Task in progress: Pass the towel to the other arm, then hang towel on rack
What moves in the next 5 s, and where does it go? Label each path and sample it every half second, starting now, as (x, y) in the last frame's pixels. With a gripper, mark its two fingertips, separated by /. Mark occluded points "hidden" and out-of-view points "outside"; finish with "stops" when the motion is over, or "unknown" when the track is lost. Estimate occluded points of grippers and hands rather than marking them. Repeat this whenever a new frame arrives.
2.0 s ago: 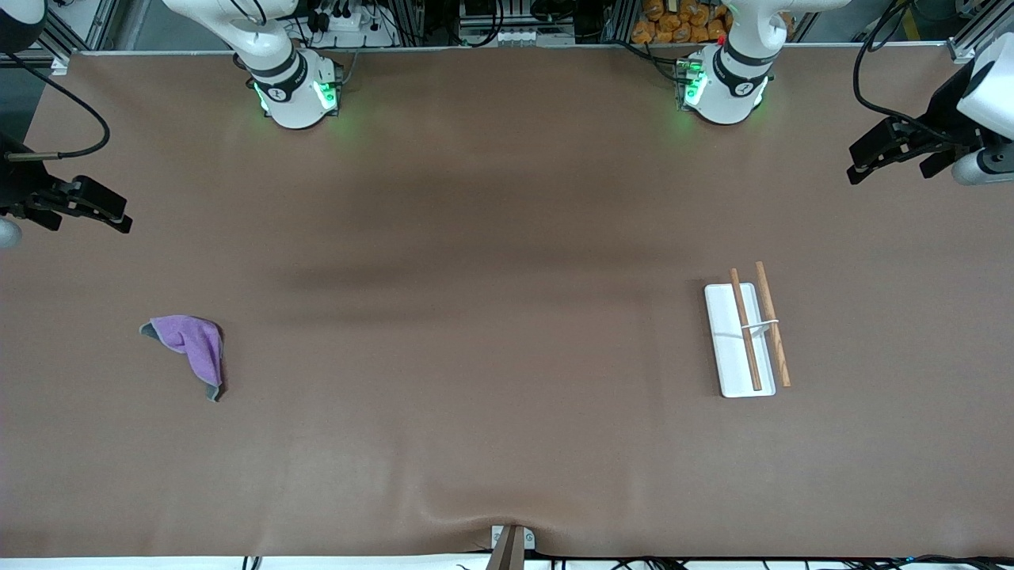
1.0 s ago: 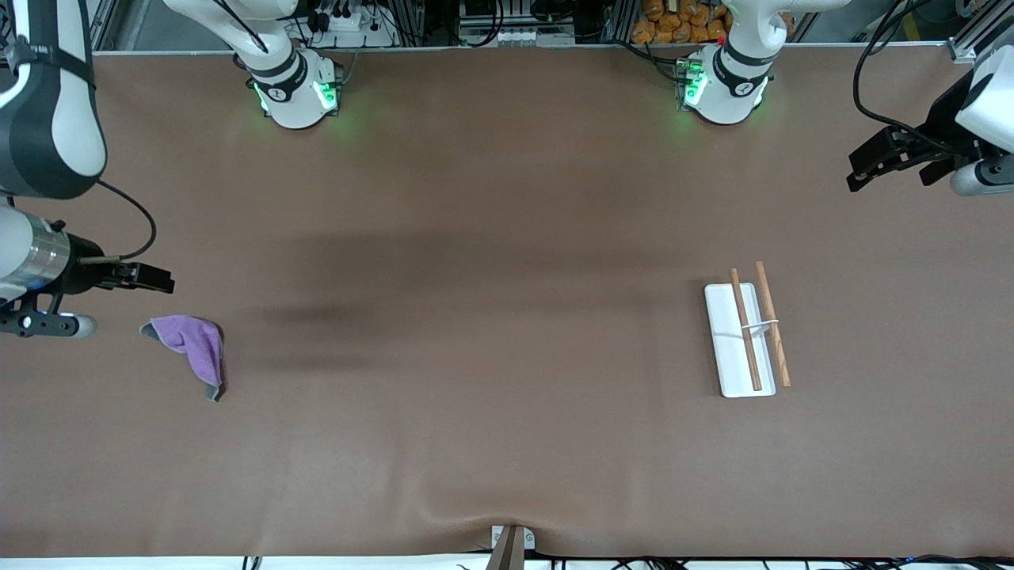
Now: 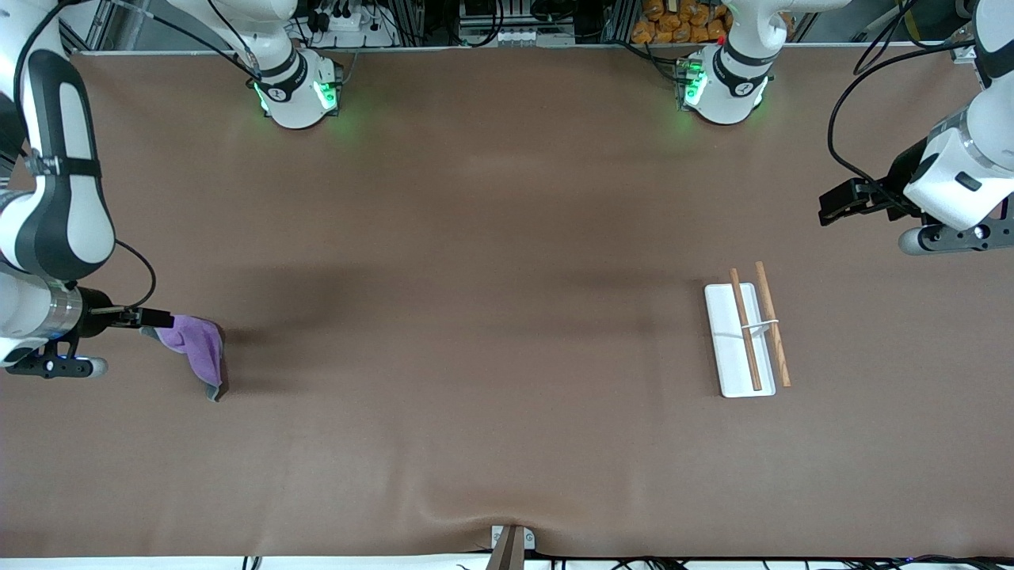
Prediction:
purple towel: (193, 345) (194, 345) (197, 345) (200, 346) (212, 339) (247, 319) (338, 299) (424, 293) (517, 286) (579, 297) (591, 310)
robot's left gripper: (823, 220)/(885, 215) (817, 222)/(879, 218) (805, 231)/(866, 228) (798, 248)/(858, 245) (801, 250)/(861, 246) (803, 252)/(863, 249) (804, 253)/(864, 249) (786, 255)/(844, 253) (752, 254)/(804, 253) (708, 255)/(755, 247) (674, 267)/(715, 255)
robot's right gripper: (121, 320)/(168, 322) (142, 335)/(182, 335) (167, 336)/(195, 336) (186, 330)/(198, 329) (202, 320)/(203, 320) (230, 302)/(231, 302) (331, 280)/(332, 281) (417, 276)/(418, 277) (517, 269)/(517, 270) (577, 282)/(577, 283) (597, 304)/(596, 305)

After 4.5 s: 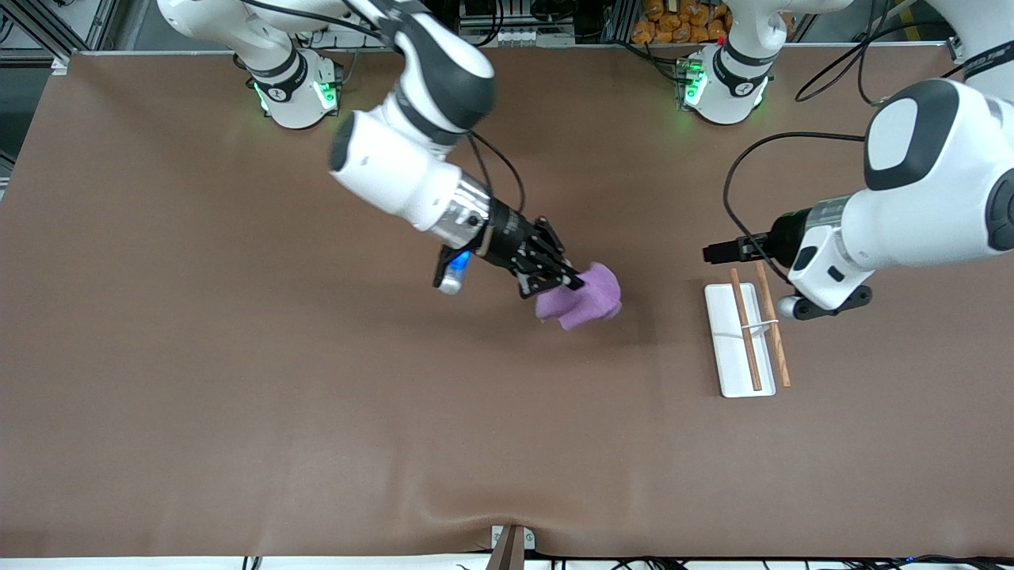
purple towel: (581, 298) (592, 311) (597, 318) (597, 318) (597, 318) (596, 316) (596, 315) (602, 317) (648, 299) (706, 285) (716, 296)
robot's left gripper: (706, 255)/(752, 246) (674, 268)/(714, 256) (657, 307)/(691, 289) (630, 336)/(653, 305) (602, 333)/(619, 290) (599, 318)/(614, 277) (604, 297)/(607, 291) (631, 295)/(631, 293) (685, 279)/(686, 278) (739, 274)/(740, 274) (748, 282)/(749, 282)
robot's right gripper: (580, 283)/(580, 284) (596, 304)/(596, 305) (597, 304)/(596, 305) (597, 304)/(596, 306) (597, 304)/(596, 306) (597, 304)/(596, 306) (596, 305)/(596, 306) (595, 306)/(595, 308) (590, 302)/(582, 328) (545, 270)/(544, 325) (464, 260)/(487, 306)

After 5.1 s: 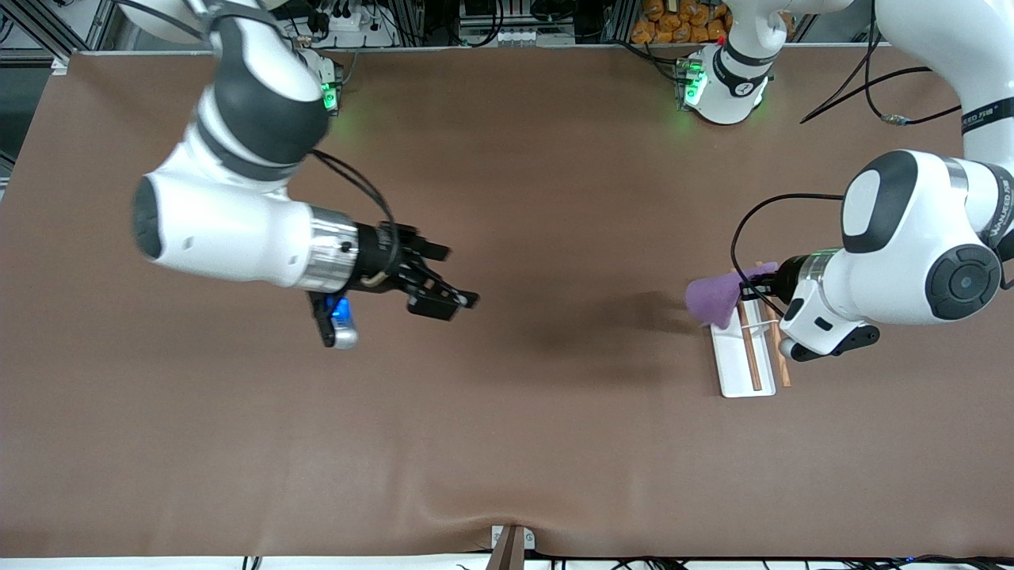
purple towel: (718, 298) (712, 303) (721, 310) (745, 310) (753, 308) (755, 308) (754, 309) (750, 309) (744, 309) stops
robot's left gripper: (748, 283)/(749, 283) (748, 287)/(749, 287) (762, 296)/(763, 296) (799, 303)/(800, 303) (825, 305)/(826, 305) (841, 311)/(842, 311) (842, 313)/(851, 311) (839, 318)/(884, 310) (886, 308)/(942, 301) (894, 281)/(959, 278) (878, 240)/(947, 241)
robot's right gripper: (450, 256)/(476, 299) (285, 247)/(332, 268) (168, 275)/(228, 272) (103, 286)/(159, 277) (115, 247)/(170, 238) (78, 246)/(140, 236) (52, 235)/(119, 225) (42, 224)/(108, 214) (56, 223)/(125, 209) (31, 219)/(104, 206) (28, 219)/(101, 206)

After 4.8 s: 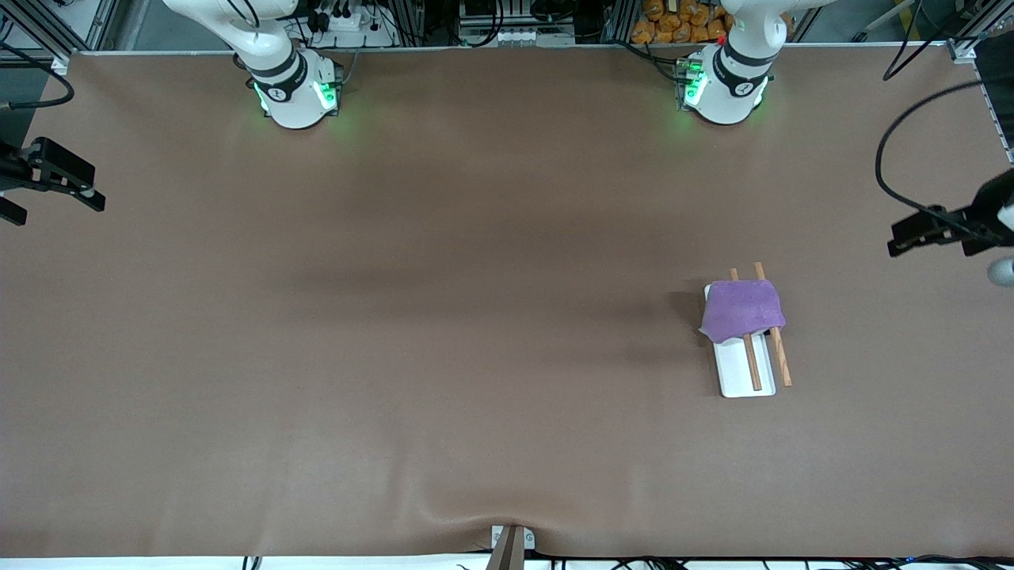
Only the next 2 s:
robot's left gripper: (892, 252)/(960, 251) (847, 226)/(917, 229) (819, 212)/(889, 215) (837, 200)/(905, 201) (842, 193)/(909, 193)

